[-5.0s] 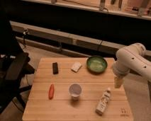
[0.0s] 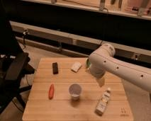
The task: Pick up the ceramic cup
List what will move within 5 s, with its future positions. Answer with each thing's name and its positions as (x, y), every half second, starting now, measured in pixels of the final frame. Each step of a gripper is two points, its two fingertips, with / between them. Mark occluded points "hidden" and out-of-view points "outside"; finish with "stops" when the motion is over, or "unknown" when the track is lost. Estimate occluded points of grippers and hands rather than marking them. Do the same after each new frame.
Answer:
robot's right gripper: (100, 86)/(86, 73) (98, 86)/(83, 75) (95, 86)/(79, 76) (94, 86)/(78, 78) (92, 87)/(76, 79) (91, 87)/(74, 80) (90, 87)/(74, 81) (89, 87)/(73, 82) (89, 88)/(72, 83) (88, 88)/(72, 84) (88, 89)/(71, 85)

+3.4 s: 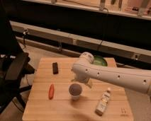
white ceramic cup: (75, 92) (75, 92) (75, 92) (75, 92) (75, 92) (75, 92) (75, 92) (75, 92) (76, 91) (76, 90) (76, 88)
robot's right gripper: (89, 87)/(73, 82) (89, 88)/(72, 83) (88, 88)/(72, 84) (88, 88)/(71, 84) (89, 89)/(72, 86) (90, 91)/(73, 87) (91, 94)/(74, 90) (90, 93)/(74, 90) (87, 93)/(77, 91) (84, 90)/(80, 90) (84, 88)/(80, 87)

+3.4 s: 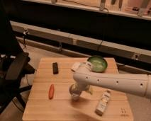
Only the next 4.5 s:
white ceramic cup: (75, 92) (75, 92) (76, 90) (76, 88) (76, 86) (77, 85) (77, 84) (77, 83) (77, 82) (76, 82)
robot's right gripper: (90, 94)/(74, 90) (88, 93)/(76, 91) (84, 91)/(80, 90) (83, 88)/(80, 87) (84, 87)/(81, 86) (84, 86)/(81, 85) (84, 85)/(81, 84) (84, 84)/(81, 83) stops

